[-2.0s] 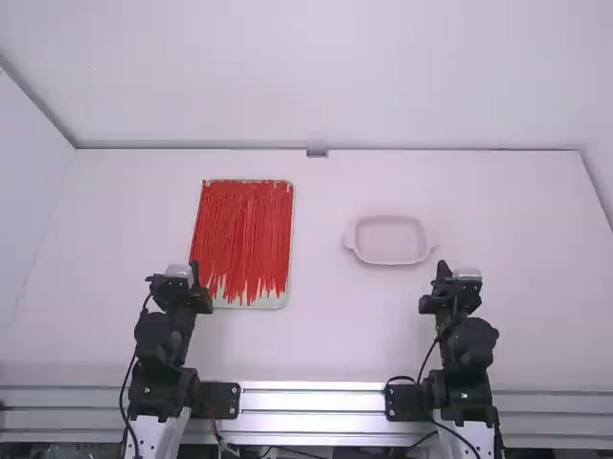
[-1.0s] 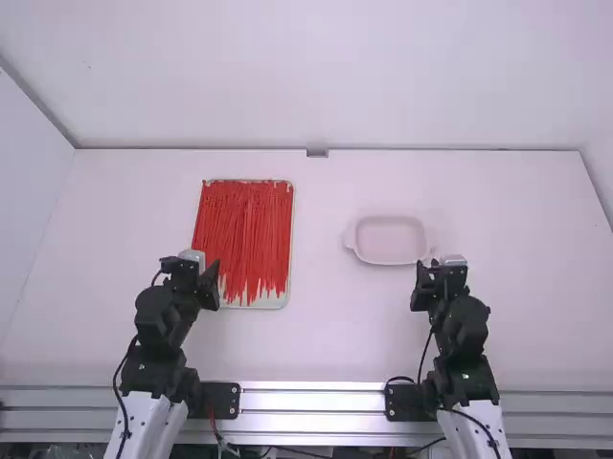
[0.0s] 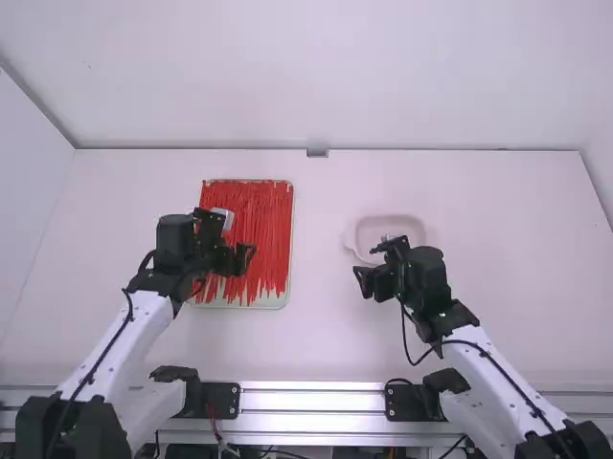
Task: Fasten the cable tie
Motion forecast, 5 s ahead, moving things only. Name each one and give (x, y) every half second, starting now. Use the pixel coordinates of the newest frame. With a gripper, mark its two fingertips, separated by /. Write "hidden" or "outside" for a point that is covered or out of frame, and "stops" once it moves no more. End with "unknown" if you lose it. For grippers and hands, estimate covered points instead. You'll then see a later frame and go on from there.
robot's left gripper: (227, 241)/(256, 249) (236, 209)/(267, 214) (236, 198)/(268, 203) (238, 193)/(269, 197) (237, 190)/(269, 194) (237, 187)/(269, 190) (240, 194)/(271, 196) (244, 196)/(268, 197) (248, 197)/(264, 198) (248, 196)/(264, 197) (251, 206)/(264, 206)
robot's right gripper: (353, 268)/(382, 258) (335, 248)/(368, 231) (332, 236)/(364, 220) (318, 229)/(348, 215) (313, 229)/(343, 214) (313, 229)/(343, 214) (316, 229)/(346, 215) (316, 229)/(346, 215) (316, 230)/(346, 216) (314, 232)/(344, 218) (310, 230)/(340, 215)

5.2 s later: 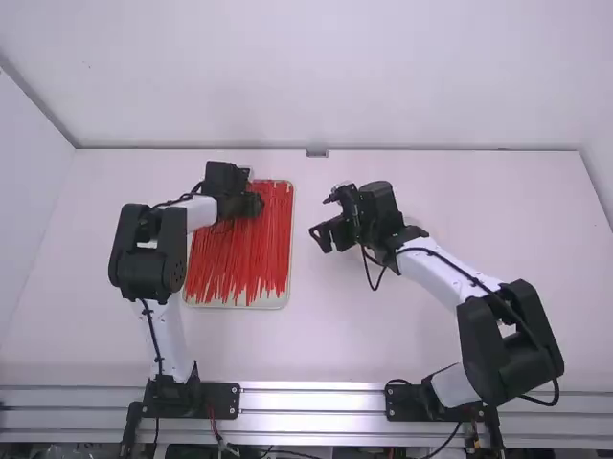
red cable tie: (248, 241) (248, 241) (248, 241) (248, 241) (248, 241) (246, 241) (245, 236) (242, 233) (241, 239) (257, 246) (285, 241)
robot's left gripper: (250, 204)/(264, 204) (254, 199)/(264, 199) (254, 199)/(264, 200) (253, 198)/(262, 199) (255, 200)/(260, 201) (257, 201)/(258, 201) (255, 204)/(257, 204) (247, 172)/(248, 172) (238, 187)/(239, 187) (260, 195)/(261, 196) (287, 192)/(288, 192)
robot's right gripper: (310, 231)/(340, 216) (310, 231)/(340, 216) (310, 231)/(340, 216) (310, 231)/(340, 216) (310, 231)/(340, 216) (310, 231)/(340, 216) (310, 231)/(340, 216) (309, 231)/(338, 216) (298, 233)/(323, 214) (289, 236)/(307, 215) (288, 226)/(302, 209)

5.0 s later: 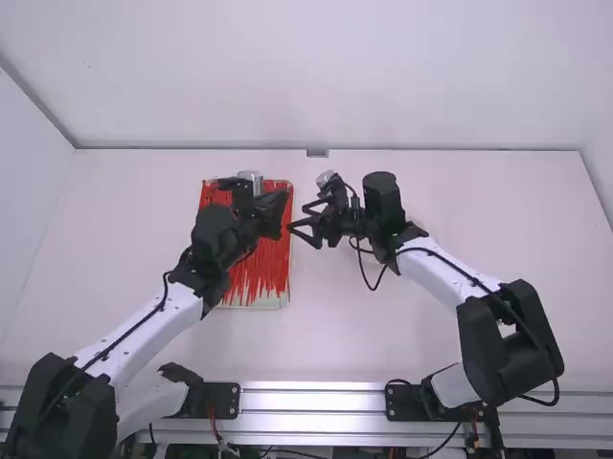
red cable tie: (285, 241) (293, 235) (296, 231) (304, 224) (318, 215) (321, 209) (314, 208) (312, 208) (311, 207) (311, 206) (313, 182)
robot's left gripper: (287, 192)/(288, 192) (288, 184)/(289, 184) (290, 180)/(291, 181) (281, 175)/(297, 179) (264, 158)/(288, 176) (290, 156)/(297, 185) (305, 163)/(304, 188) (309, 169)/(309, 182) (313, 176)/(313, 178) (313, 175)/(313, 175) (314, 143)/(314, 143)
robot's right gripper: (288, 226)/(302, 209) (289, 218)/(298, 209) (285, 219)/(286, 218) (289, 216)/(289, 216) (312, 202)/(312, 202) (310, 200)/(310, 200) (305, 200)/(305, 200) (301, 203)/(301, 203) (300, 204)/(300, 204) (301, 205)/(301, 200) (307, 221)/(308, 196)

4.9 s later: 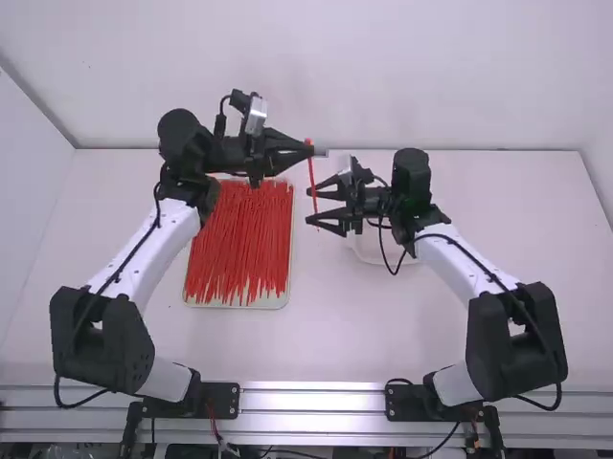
red cable tie: (313, 186) (313, 175) (314, 171) (327, 162) (350, 140) (362, 125) (373, 122) (386, 127) (392, 129) (380, 125) (360, 119)
robot's left gripper: (314, 151)/(314, 151) (314, 127)/(314, 127) (314, 126)/(314, 126) (308, 115)/(314, 149) (291, 106)/(303, 137) (286, 99)/(303, 127) (281, 91)/(301, 115) (284, 87)/(303, 107) (294, 91)/(315, 109) (295, 90)/(316, 108) (293, 88)/(316, 103)
robot's right gripper: (307, 219)/(307, 194) (308, 220)/(308, 204) (308, 212)/(308, 212) (319, 202)/(319, 202) (345, 175)/(345, 175) (356, 165)/(356, 165) (370, 163)/(370, 163) (387, 170)/(387, 170) (391, 173)/(391, 173) (381, 167)/(381, 167) (373, 160)/(373, 160)

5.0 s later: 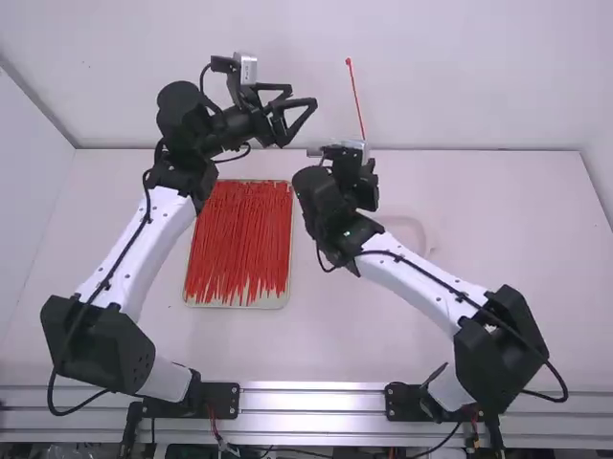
red cable tie: (360, 119) (344, 124) (334, 130) (334, 133) (320, 133) (297, 135) (296, 149) (294, 162) (298, 164) (305, 159) (307, 158)
robot's left gripper: (293, 88)/(316, 103) (312, 89)/(334, 104) (316, 89)/(327, 97) (319, 89)/(320, 90) (318, 92)/(318, 92) (276, 90)/(276, 90) (282, 108)/(282, 108) (292, 123)/(292, 123) (300, 127)/(300, 127) (303, 120)/(303, 120) (313, 124)/(313, 124)
robot's right gripper: (373, 160)/(373, 160) (361, 167)/(361, 167) (354, 170)/(354, 170) (355, 172)/(355, 172) (327, 174)/(354, 171) (280, 216)/(311, 193) (280, 212)/(315, 180) (310, 208)/(335, 169) (325, 193)/(334, 151) (314, 187)/(317, 157) (310, 173)/(310, 173)

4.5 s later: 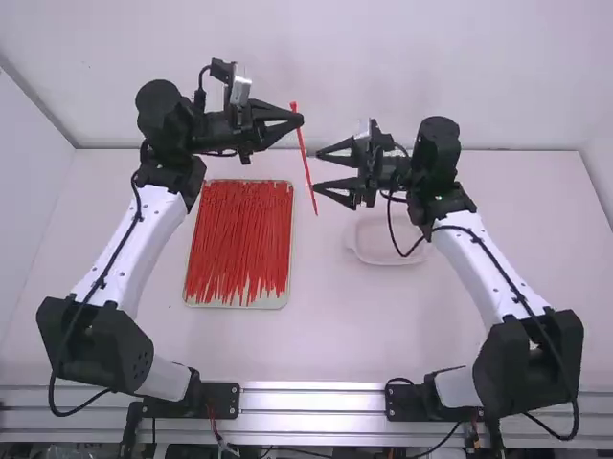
red cable tie: (305, 159) (307, 158) (310, 157) (313, 157) (308, 159) (297, 155) (284, 148) (281, 146) (283, 142) (293, 162) (301, 183)
robot's left gripper: (303, 120)/(303, 120) (313, 124)/(313, 124) (312, 114)/(312, 118) (311, 112)/(312, 113) (310, 111)/(310, 111) (288, 103)/(288, 103) (275, 97)/(275, 97) (268, 97)/(268, 97) (272, 91)/(272, 91) (285, 102)/(285, 102) (295, 129)/(295, 129)
robot's right gripper: (314, 187)/(317, 157) (310, 173)/(310, 173) (310, 169)/(310, 169) (310, 167)/(310, 167) (308, 175)/(311, 156) (311, 189)/(317, 149) (315, 207)/(320, 166) (319, 222)/(316, 171) (320, 228)/(315, 182) (321, 240)/(316, 201) (321, 243)/(318, 212)

